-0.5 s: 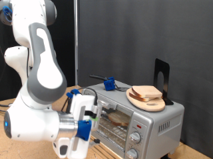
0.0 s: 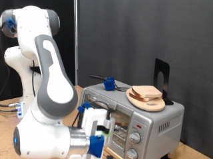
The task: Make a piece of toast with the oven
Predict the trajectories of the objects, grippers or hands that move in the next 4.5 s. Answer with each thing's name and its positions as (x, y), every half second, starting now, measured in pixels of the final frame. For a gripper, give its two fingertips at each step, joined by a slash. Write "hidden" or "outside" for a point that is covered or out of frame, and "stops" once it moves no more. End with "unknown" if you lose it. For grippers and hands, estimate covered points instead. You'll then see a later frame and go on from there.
gripper: (112, 156)/(117, 132) outside/(126, 151) outside/(132, 151) outside/(133, 149) outside/(132, 149) (128, 155)/(129, 152) (129, 156)/(129, 153) (129, 157)/(129, 154) (129, 157)/(129, 154) outside/(129, 154)

